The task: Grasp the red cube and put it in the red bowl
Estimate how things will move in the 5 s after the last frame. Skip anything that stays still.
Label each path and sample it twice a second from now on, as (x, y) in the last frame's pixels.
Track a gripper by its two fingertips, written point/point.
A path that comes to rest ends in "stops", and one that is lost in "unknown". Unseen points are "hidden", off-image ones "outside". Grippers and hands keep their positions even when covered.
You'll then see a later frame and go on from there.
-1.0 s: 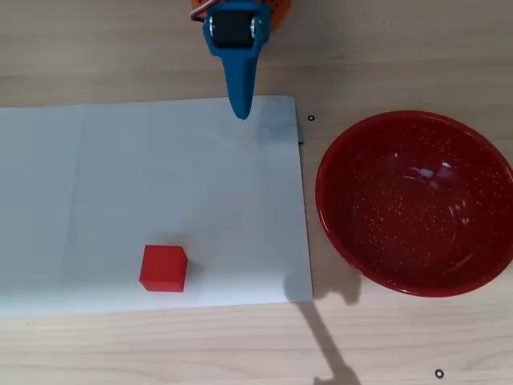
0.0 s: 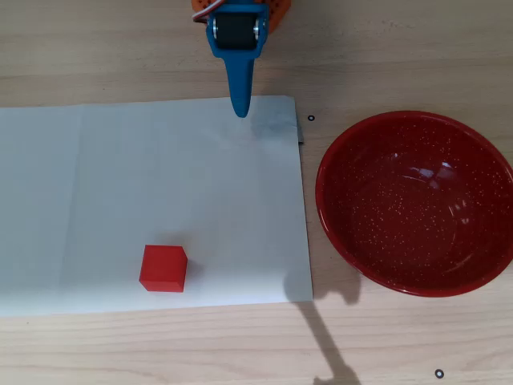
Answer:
red cube: (163, 269) (163, 269) (163, 269) (163, 269) (163, 269) (163, 269) (163, 269) (163, 269) (163, 269) (167, 254) (154, 222)
blue gripper: (241, 116)/(241, 112) (229, 89)/(230, 85) (216, 71)/(217, 67) (180, 107)/(182, 101) (154, 196)/(157, 180) (157, 278)/(161, 208) (161, 326)/(165, 225) (163, 342)/(167, 231) (164, 323)/(167, 233) (166, 283)/(169, 232) (154, 251)/(158, 206)

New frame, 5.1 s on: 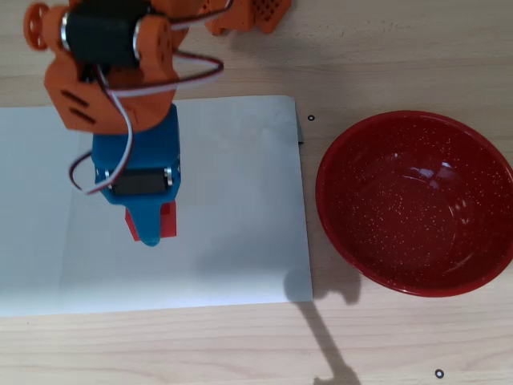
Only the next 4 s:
red cube: (151, 215) (255, 143) (335, 185) (416, 227) (432, 236) stops
blue gripper: (151, 245)/(155, 200) (261, 180)/(255, 132) (343, 179)/(322, 140) (424, 179)/(388, 148) (373, 142)/(348, 116) (289, 95)/(280, 74) (254, 85)/(252, 69) (252, 98)/(251, 87) (250, 112)/(249, 106)

